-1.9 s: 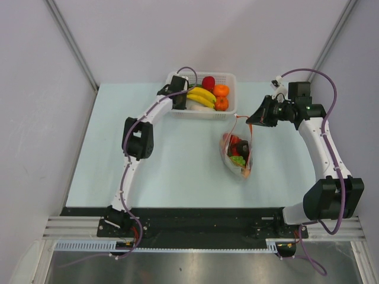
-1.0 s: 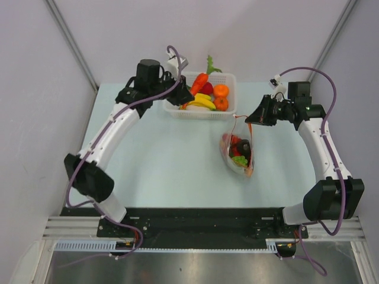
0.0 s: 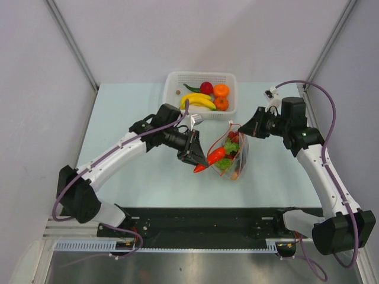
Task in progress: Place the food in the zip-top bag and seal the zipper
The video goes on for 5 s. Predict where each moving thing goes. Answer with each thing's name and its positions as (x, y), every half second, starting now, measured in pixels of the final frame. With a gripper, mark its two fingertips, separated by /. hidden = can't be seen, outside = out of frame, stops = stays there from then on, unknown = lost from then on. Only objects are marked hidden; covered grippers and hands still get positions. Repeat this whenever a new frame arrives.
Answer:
toy carrot with green leaves: (216, 156) (227, 135) (220, 149) (221, 150) (223, 149) (228, 151) (232, 154) (234, 151) (233, 150) (232, 151) (231, 151)
clear zip-top bag with orange zipper: (229, 153) (228, 153) (226, 154) (226, 153) (227, 152) (225, 153) (223, 155) (222, 153) (221, 153) (220, 154) (220, 156)
robot's left gripper: (207, 167)/(208, 166) (222, 145)/(224, 145) (217, 138)/(232, 140) (198, 131)/(211, 137) (214, 147)/(214, 147) (224, 145)/(224, 145) (220, 145)/(228, 149) (217, 142)/(228, 146) (217, 135)/(230, 139) (219, 137)/(233, 140) (219, 138)/(233, 140)
robot's right gripper: (239, 130)/(239, 130) (237, 131)/(237, 131) (236, 130)/(236, 130) (238, 131)/(238, 131) (238, 133)/(238, 133) (233, 137)/(233, 137) (234, 132)/(234, 132) (231, 131)/(231, 131) (228, 128)/(228, 128) (226, 129)/(226, 129) (224, 129)/(224, 129)

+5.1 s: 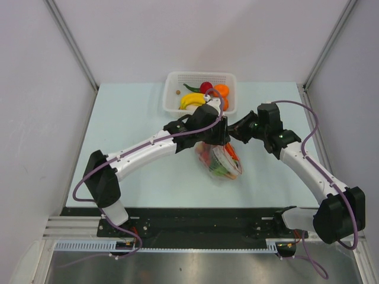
toy carrot with green leaves: (230, 151) (227, 156) (212, 170) (202, 166) (201, 165) (201, 165) (207, 159) (206, 161) (205, 161) (205, 159) (209, 157)
clear zip-top bag with orange zipper: (220, 156) (219, 158) (209, 170) (203, 167) (203, 165) (203, 165) (207, 161) (207, 162) (207, 163) (208, 163) (212, 162)
robot's left gripper: (220, 138)/(230, 139) (223, 141)/(223, 141) (211, 155)/(211, 155) (210, 151)/(210, 151) (213, 149)/(213, 149) (212, 149)/(212, 149) (204, 131)/(206, 141) (221, 140)/(219, 157) (225, 148)/(223, 158) (222, 155)/(222, 155) (205, 151)/(205, 151)
robot's right gripper: (224, 130)/(224, 130) (226, 125)/(228, 128) (241, 126)/(254, 124) (237, 161)/(243, 145) (217, 177)/(219, 160) (217, 159)/(217, 158) (224, 158)/(224, 158) (223, 159)/(223, 159) (222, 158)/(222, 158) (222, 156)/(222, 156) (226, 151)/(226, 151)

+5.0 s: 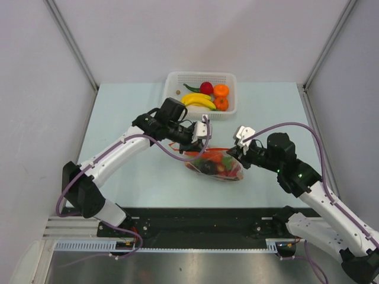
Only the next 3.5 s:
toy carrot with green leaves: (209, 157) (216, 155) (218, 153) (215, 159) (212, 167) (211, 173) stops
robot's left gripper: (204, 151)/(204, 151) (186, 147)/(186, 147) (178, 145)/(178, 145) (174, 127)/(174, 127) (171, 148)/(171, 148) (173, 171)/(173, 182) (167, 107)/(177, 123) (131, 99)/(146, 99)
robot's right gripper: (227, 150)/(227, 150) (240, 148)/(240, 148) (243, 146)/(243, 146) (238, 128)/(238, 128) (229, 156)/(229, 156) (235, 187)/(236, 173) (241, 142)/(253, 123) (266, 117)/(283, 114)

